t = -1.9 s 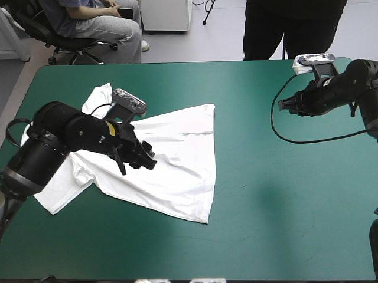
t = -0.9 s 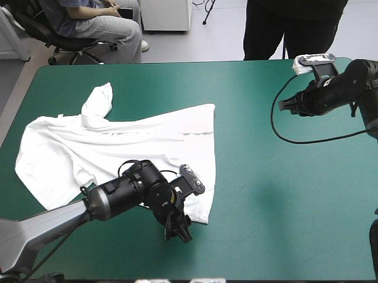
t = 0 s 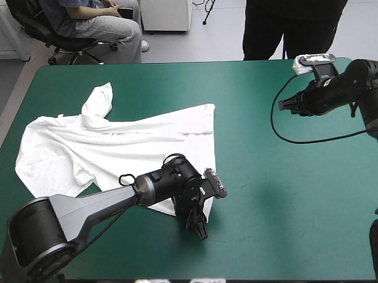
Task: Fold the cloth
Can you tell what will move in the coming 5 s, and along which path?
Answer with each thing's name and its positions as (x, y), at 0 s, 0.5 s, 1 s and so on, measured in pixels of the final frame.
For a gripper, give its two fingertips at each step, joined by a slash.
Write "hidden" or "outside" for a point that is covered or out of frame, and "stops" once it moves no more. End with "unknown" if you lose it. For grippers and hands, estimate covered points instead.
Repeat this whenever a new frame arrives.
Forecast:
white T-shirt: (118, 154) (118, 154) (118, 154) (118, 154) (118, 154) (119, 153) (121, 147) (127, 135) (144, 104) (155, 102) (167, 101)
left gripper: (204, 218)/(188, 229) (197, 220)/(192, 224) (197, 221)/(193, 224) (197, 221)/(193, 224) (197, 221)/(193, 224) (196, 215)/(192, 219) (190, 189)/(186, 193) (170, 144)/(167, 147) (112, 46)/(109, 51) outside outside
right gripper: (292, 113)/(294, 98) (292, 114)/(294, 98) (249, 114)/(247, 99) (211, 115)/(206, 100) (205, 121)/(203, 108) (209, 119)/(209, 115) (219, 103)/(219, 99) (233, 77)/(232, 74) (254, 26)/(253, 22) outside outside

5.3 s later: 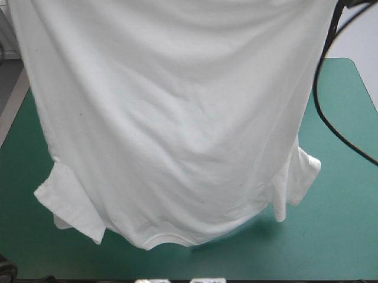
white T-shirt: (175, 100) (182, 65) (189, 33) (191, 88) (191, 139) (189, 167) (190, 176) stops
left gripper: outside outside outside (133, 71)/(131, 74) (123, 197)/(121, 200) (113, 241)/(110, 248) (113, 236)/(105, 258) (116, 185)/(110, 208) (119, 129)/(116, 150) (113, 126)/(114, 145) (115, 141)/(129, 154)
right gripper: outside outside outside (264, 85)/(263, 82) (273, 187)/(273, 184) (282, 239)/(280, 231) (287, 249)/(282, 224) (288, 227)/(284, 203) (288, 202)/(286, 179) (288, 197)/(286, 175) (289, 193)/(287, 172)

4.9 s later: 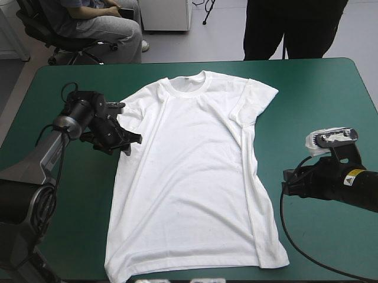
white T-shirt: (190, 177) (190, 177) (190, 177) (190, 177) (190, 177) (192, 161) (196, 106) (194, 93) (195, 70) (199, 105) (195, 144)
left gripper: (113, 140)/(128, 154) (121, 147)/(131, 155) (127, 152)/(131, 155) (128, 152)/(131, 154) (128, 152)/(131, 154) (113, 104)/(115, 106) (88, 57)/(88, 61) (93, 38)/(93, 42) (110, 30)/(110, 33) (122, 102)/(122, 105) (117, 177)/(117, 180)
right gripper: (290, 195)/(288, 172) (287, 187)/(285, 169) (281, 145)/(275, 125) (245, 137)/(241, 122) (246, 143)/(246, 139) (264, 111)/(263, 108) (285, 63)/(284, 59) (284, 46)/(283, 42) (275, 37)/(275, 33) (263, 105)/(262, 101) (270, 170)/(269, 167)

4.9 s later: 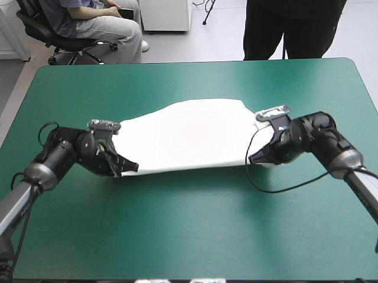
white T-shirt: (195, 139) (195, 165) (194, 170) (194, 170) (194, 170) (194, 170) (194, 168) (197, 167) (200, 167) stops
left gripper: (118, 171)/(118, 174) (112, 203)/(112, 206) (115, 182)/(108, 202) (105, 156)/(100, 177) (104, 149)/(106, 168) (108, 159)/(111, 167) (112, 144)/(114, 146) (141, 138)/(143, 140) (171, 153)/(172, 157) (157, 128)/(156, 139) (143, 104)/(139, 122)
right gripper: (270, 162)/(269, 159) (270, 204)/(269, 201) (275, 193)/(268, 173) (286, 176)/(280, 154) (291, 168)/(285, 145) (292, 168)/(285, 144) (292, 167)/(285, 144) (292, 167)/(285, 144) (292, 165)/(287, 141) (294, 152)/(293, 131) (296, 141)/(299, 122)

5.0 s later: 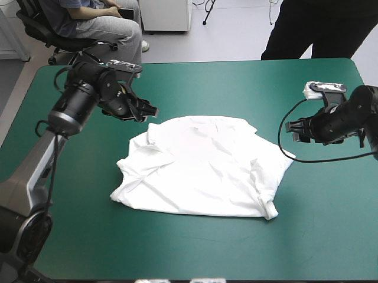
left gripper: (144, 104)/(140, 121) (129, 116)/(125, 135) (127, 118)/(122, 138) (125, 118)/(121, 138) (125, 118)/(120, 138) (125, 118)/(120, 138) (125, 121)/(119, 142) (124, 149)/(117, 168) (123, 179)/(115, 196) (125, 188)/(119, 199) (126, 196)/(124, 201)
right gripper: (297, 140)/(299, 121) (287, 151)/(295, 135) (283, 157)/(293, 145) (285, 159)/(289, 154) (267, 149)/(268, 147) (222, 165)/(222, 162) (227, 157)/(222, 142) (249, 148)/(243, 129) (271, 140)/(267, 118) (274, 151)/(269, 129) (276, 163)/(270, 142)

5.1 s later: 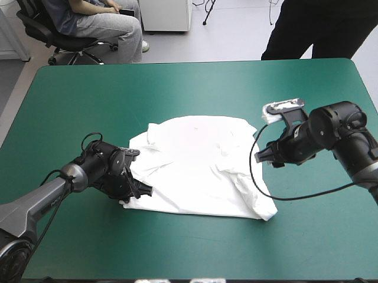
white T-shirt: (196, 167) (196, 167) (196, 167) (197, 167) (194, 154) (195, 136) (196, 132) stops
left gripper: (126, 198)/(125, 201) (126, 198)/(125, 201) (126, 198)/(125, 201) (126, 198)/(125, 200) (124, 171)/(122, 174) (128, 124)/(126, 126) (134, 117)/(136, 119) (132, 113)/(147, 115) (161, 110)/(171, 114) (184, 122)/(192, 125) (191, 134)/(196, 137)
right gripper: (277, 166)/(270, 145) (272, 184)/(267, 169) (268, 202)/(265, 193) (263, 219)/(262, 215) (262, 176)/(261, 173) (262, 136)/(262, 132) (254, 124)/(256, 120) (251, 122)/(257, 109) (261, 115)/(265, 99) (264, 112)/(268, 96) (263, 115)/(267, 99)

